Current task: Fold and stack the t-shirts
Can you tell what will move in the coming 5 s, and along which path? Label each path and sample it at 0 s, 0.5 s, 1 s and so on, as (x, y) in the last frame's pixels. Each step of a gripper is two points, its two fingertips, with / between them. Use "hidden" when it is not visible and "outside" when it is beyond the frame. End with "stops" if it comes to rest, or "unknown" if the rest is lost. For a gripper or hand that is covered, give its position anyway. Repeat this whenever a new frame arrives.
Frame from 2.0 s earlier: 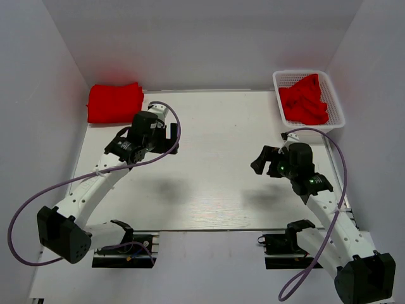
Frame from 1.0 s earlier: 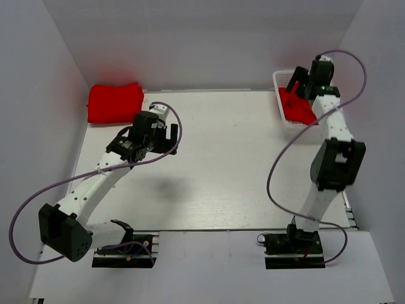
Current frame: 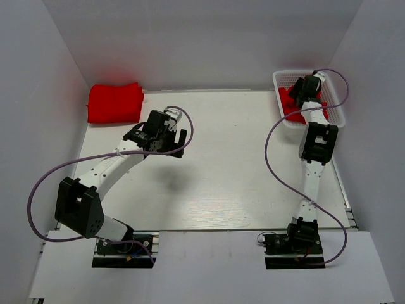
red t-shirt: (304, 101) (305, 91) (307, 67) (267, 99) (216, 161) (216, 170) stops
robot's left gripper: (163, 147)/(182, 153) (164, 146)/(183, 151) (159, 141)/(180, 144) (141, 154)/(163, 153) (138, 160)/(160, 158) (147, 164)/(168, 163) (172, 176)/(189, 179) (187, 175)/(199, 180) (197, 173)/(197, 173) stops
robot's right gripper: (292, 94)/(303, 100) (303, 88)/(303, 88) (325, 42)/(325, 42) (264, 55)/(264, 55) (213, 151)/(226, 147) (230, 136)/(248, 132) (249, 157)/(269, 160) (249, 163)/(269, 166) (245, 167)/(264, 169) (237, 164)/(254, 165) (240, 164)/(241, 164)

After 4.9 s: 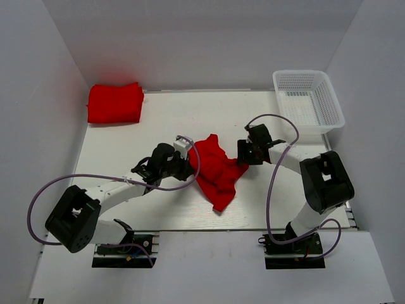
red t-shirt: (215, 170) (212, 164) (209, 132) (204, 127) (202, 140) (200, 164) (198, 178) (198, 178) (198, 176) (193, 151) (197, 139)
robot's left gripper: (195, 171)/(195, 171) (189, 158)/(189, 158) (148, 112)/(148, 112) (115, 97)/(115, 97) (87, 95)/(87, 95) (155, 115)/(156, 115) (155, 114)/(173, 115) (148, 148)/(168, 144) (151, 173)/(170, 169) (156, 128)/(173, 126) (166, 112)/(183, 115)
robot's right gripper: (237, 163)/(248, 163) (249, 147)/(249, 147) (302, 99)/(302, 99) (354, 75)/(354, 75) (388, 80)/(388, 80) (281, 132)/(281, 132) (256, 128)/(275, 128) (242, 145)/(259, 141) (240, 161)/(257, 157) (241, 158)/(258, 155) (240, 157)/(256, 154)

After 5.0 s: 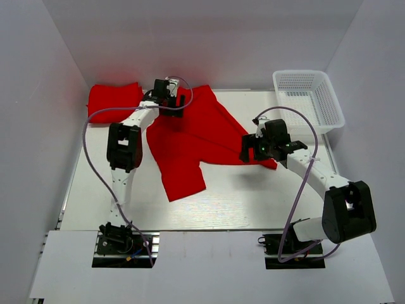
red t-shirt: (197, 139) (197, 139) (197, 139) (197, 139) (197, 139) (196, 138) (196, 137) (197, 126) (171, 121) (173, 128) (182, 143)
robot's left gripper: (166, 112)/(183, 115) (158, 142)/(176, 141) (161, 191)/(180, 190) (173, 194)/(176, 194) (164, 188)/(164, 188) (159, 187)/(159, 187) (158, 188)/(158, 188) (161, 128)/(161, 128) (87, 34)/(87, 34) (61, 33)/(61, 33) (114, 50)/(114, 50)
robot's right gripper: (240, 157)/(256, 154) (248, 152)/(267, 151) (254, 156)/(273, 158) (258, 160)/(278, 162) (265, 170)/(285, 169) (268, 169)/(285, 166) (273, 162)/(273, 162) (261, 132)/(261, 132) (290, 85)/(290, 85) (292, 99)/(292, 99) (259, 127)/(259, 127)

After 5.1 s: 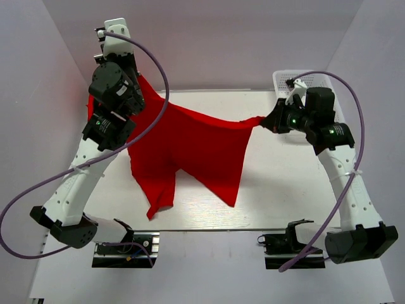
red t-shirt: (184, 146) (213, 105) (200, 88) (213, 142) (214, 152) (214, 153) (210, 152) (201, 154) (201, 154) (202, 152) (205, 141)
robot's left gripper: (114, 49)/(114, 49) (141, 10)/(141, 10) (110, 61)/(110, 61) (142, 199)/(157, 193) (147, 172)/(167, 165) (169, 141)/(187, 138) (165, 137)/(182, 134) (154, 139)/(171, 135) (148, 142)/(167, 139) (149, 151)/(166, 148) (158, 134)/(175, 132)
robot's right gripper: (261, 121)/(261, 121) (278, 32)/(278, 32) (290, 68)/(290, 68) (262, 175)/(277, 180) (267, 159)/(286, 164) (266, 153)/(286, 156) (277, 160)/(296, 164) (279, 162)/(298, 167) (250, 161)/(268, 160) (246, 160)/(263, 162) (254, 134)/(271, 138)

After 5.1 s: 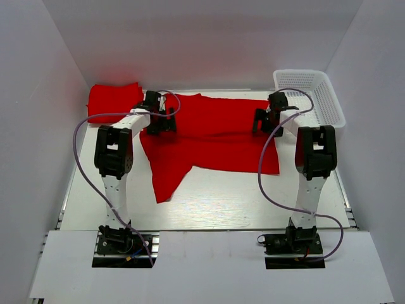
red t-shirt: (206, 138) (206, 138) (206, 138) (206, 138) (206, 138) (206, 138) (205, 139) (205, 141) (206, 146) (208, 152) (208, 146)
robot's left gripper: (159, 134)/(176, 131) (146, 145)/(165, 141) (146, 194)/(164, 189) (148, 200)/(162, 194) (156, 198)/(161, 196) (156, 197)/(156, 197) (156, 198)/(156, 198) (155, 200)/(155, 200) (156, 205)/(156, 205) (159, 206)/(159, 206) (166, 158)/(166, 158)
robot's right gripper: (254, 133)/(270, 136) (257, 130)/(275, 130) (251, 153)/(268, 152) (252, 159)/(270, 159) (260, 156)/(279, 158) (264, 161)/(284, 166) (265, 168)/(283, 175) (270, 170)/(281, 175) (275, 180)/(275, 180) (277, 191)/(277, 191) (278, 170)/(278, 170)

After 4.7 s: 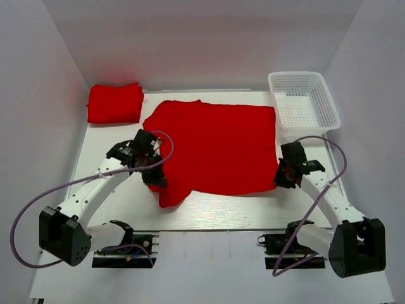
red t-shirt: (208, 150) (208, 142) (209, 136) (209, 134) (209, 133) (208, 132) (208, 132) (209, 136) (208, 149) (205, 164) (205, 165)
robot's left gripper: (167, 185)/(167, 185) (164, 143)/(164, 143) (158, 125)/(158, 125) (159, 107)/(159, 107) (161, 111)/(161, 111) (155, 103)/(173, 102) (149, 122)/(168, 120) (152, 158)/(170, 154) (144, 182)/(162, 175) (141, 166)/(160, 160) (160, 170)/(179, 170)
robot's right gripper: (277, 184)/(277, 184) (279, 161)/(279, 161) (281, 147)/(281, 147) (279, 144)/(279, 144) (276, 139)/(276, 139) (271, 136)/(281, 138) (256, 142)/(275, 145) (248, 154)/(266, 156) (251, 167)/(268, 171) (251, 175)/(269, 179) (252, 172)/(269, 175)

